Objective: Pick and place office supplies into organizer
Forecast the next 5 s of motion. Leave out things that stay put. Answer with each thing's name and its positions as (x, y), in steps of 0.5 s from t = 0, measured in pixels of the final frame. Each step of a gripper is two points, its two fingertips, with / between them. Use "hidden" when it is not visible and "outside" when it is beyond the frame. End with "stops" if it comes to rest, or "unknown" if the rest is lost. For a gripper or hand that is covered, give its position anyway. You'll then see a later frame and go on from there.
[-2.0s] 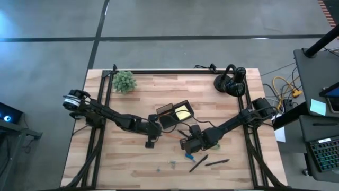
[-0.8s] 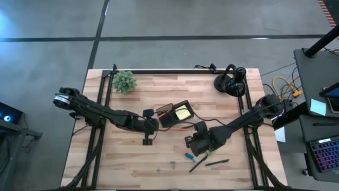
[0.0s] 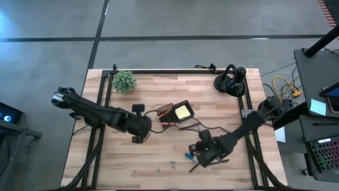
orange pencil: (165, 124) (158, 108) (152, 108) (152, 109) (156, 111) (158, 111) stops
robot's left gripper: (147, 122)/(147, 122) (143, 109)/(143, 109) (138, 112)/(138, 112) (138, 113)/(138, 113) (142, 114)/(142, 115) (146, 114)/(147, 115) (151, 103)/(153, 106) (160, 114)/(161, 118) (171, 154)/(171, 159) (169, 179)/(168, 185) outside
robot's right gripper: (196, 145)/(196, 145) (200, 145)/(200, 145) (201, 145)/(201, 145) (201, 145)/(201, 145) (201, 145)/(201, 145) (201, 145)/(201, 145) (201, 144)/(201, 144) (200, 148)/(200, 148) (195, 159)/(195, 159) (197, 173)/(197, 173) (188, 186)/(188, 186)

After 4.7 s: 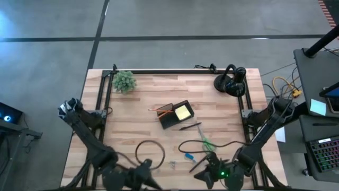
robot's left gripper: outside outside outside outside outside (172, 160)/(171, 163) (166, 148)/(167, 151) (169, 139)/(170, 142) stops
robot's right gripper: (194, 178)/(194, 177) outside outside outside (183, 183)/(183, 183) (204, 155)/(204, 155) (206, 132)/(206, 132) (202, 123)/(202, 123) stops

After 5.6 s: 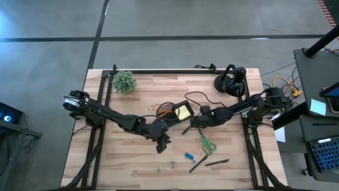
robot's right gripper: (199, 122)/(199, 122) (197, 119)/(197, 119) (194, 118)/(194, 118) (194, 115)/(194, 115) (193, 117)/(193, 117) (197, 118)/(197, 118) (196, 119)/(196, 119) (195, 118)/(195, 118) (197, 122)/(197, 122) stops

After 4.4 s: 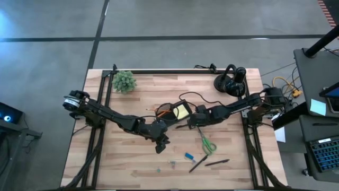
robot's left gripper: (169, 138)/(170, 141) (169, 139)/(170, 141) (169, 139)/(170, 141) (168, 139)/(169, 141) (168, 139)/(169, 141) (168, 139)/(169, 141) (168, 139)/(169, 141) (168, 139)/(169, 141) (169, 140)/(170, 143) (182, 127)/(183, 133) (186, 123)/(187, 129)
robot's right gripper: (196, 122)/(196, 122) (196, 121)/(196, 121) (194, 120)/(194, 120) (196, 121)/(196, 121) (193, 121)/(193, 121) (194, 118)/(194, 118) (194, 118)/(194, 118) (192, 119)/(192, 119) (193, 117)/(193, 117) (204, 118)/(205, 117) (213, 112)/(218, 110)

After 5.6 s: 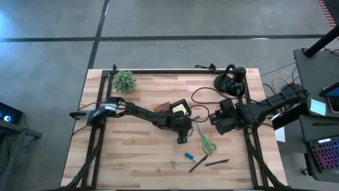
robot's left gripper: (187, 126)/(188, 131) (188, 118)/(190, 122) (184, 115)/(185, 119) (183, 117)/(185, 121) (182, 120)/(183, 122) (181, 120)/(182, 121) (184, 117)/(184, 118) (183, 118)/(183, 119) (183, 117)/(184, 123) (182, 120)/(183, 127) (182, 125)/(183, 131)
robot's right gripper: (216, 111)/(220, 109) (217, 112)/(221, 110) (217, 112)/(221, 110) (217, 112)/(222, 110) (218, 112)/(222, 110) (218, 112)/(222, 111) (218, 112)/(222, 111) (219, 113)/(222, 112) (210, 118)/(212, 117) (202, 116)/(203, 116) (197, 119)/(198, 119)

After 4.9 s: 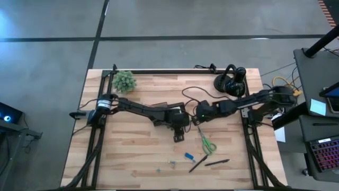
black pen: (189, 120) (189, 120) (188, 120) (189, 120) (188, 120) (183, 118) (172, 112) (160, 107) (155, 105) (161, 108) (165, 109)
robot's left gripper: (182, 125)/(183, 131) (181, 125)/(182, 131) (173, 124)/(175, 130) (160, 126)/(163, 132) (156, 127)/(160, 133) (155, 124)/(159, 130) (143, 110)/(148, 115) (136, 108)/(140, 112) (133, 106)/(138, 111) (133, 105)/(138, 110) (137, 108)/(142, 113)
robot's right gripper: (198, 118)/(199, 118) (197, 116)/(198, 115) (195, 119)/(196, 115) (192, 121)/(191, 117) (193, 122)/(192, 119) (191, 120)/(191, 120) (169, 118)/(169, 117) (151, 105)/(151, 105) (156, 103)/(156, 102) (165, 108)/(166, 102) (192, 122)/(195, 116)

